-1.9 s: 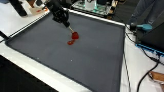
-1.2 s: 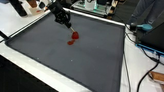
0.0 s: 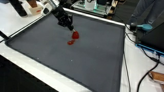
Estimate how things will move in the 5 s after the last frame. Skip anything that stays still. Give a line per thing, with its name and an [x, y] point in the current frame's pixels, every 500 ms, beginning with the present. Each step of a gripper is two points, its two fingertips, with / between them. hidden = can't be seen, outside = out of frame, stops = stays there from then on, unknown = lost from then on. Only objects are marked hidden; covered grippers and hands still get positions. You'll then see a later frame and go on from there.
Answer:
thin wooden stick: [75, 31] [74, 31] [71, 29] [69, 24] [68, 21] [69, 20] [69, 19] [69, 19] [70, 20] [72, 20] [73, 20]
gripper: [72, 29]/[73, 29] [71, 29]/[72, 28] [68, 25]/[69, 25] [65, 20]/[67, 20] [65, 16]/[67, 16] [66, 15]/[68, 15] [66, 15]/[68, 15] [66, 15]/[68, 15] [67, 15]/[68, 15] [67, 16]/[69, 15] [69, 18]/[70, 17]

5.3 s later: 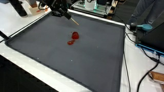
thin wooden stick: [74, 21] [75, 23] [76, 27] [76, 29] [75, 31] [75, 31] [74, 32] [73, 32] [70, 32] [66, 32] [60, 30]
gripper: [70, 19]/[71, 17] [71, 21]/[72, 20] [72, 26]/[73, 24] [72, 28]/[73, 27] [72, 30]/[72, 29] [71, 30]/[72, 29] [70, 30]/[71, 29] [69, 29]/[70, 28] [66, 29]/[67, 29] [63, 28]/[64, 29] [57, 27]/[59, 28]

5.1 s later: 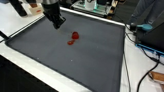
thin wooden stick: [59, 30] [56, 29] [59, 29] [61, 29] hidden hidden hidden hidden hidden [64, 31] [63, 31]
gripper: [57, 27]/[58, 27] [55, 26]/[56, 27] [58, 25]/[59, 26] [59, 25]/[60, 27] [59, 26]/[60, 27] [59, 27]/[60, 28] [59, 28]/[60, 29] [60, 28]/[61, 30] [60, 29]/[61, 30] [60, 28]/[61, 29] [61, 28]/[62, 28]

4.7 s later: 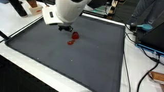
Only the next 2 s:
thin wooden stick: [64, 31] [63, 30] [65, 29] [67, 27] [68, 25]
gripper: [60, 27]/[61, 28] [61, 27]/[63, 28] [62, 24]/[64, 25] [65, 22]/[66, 22] [65, 20]/[67, 20]

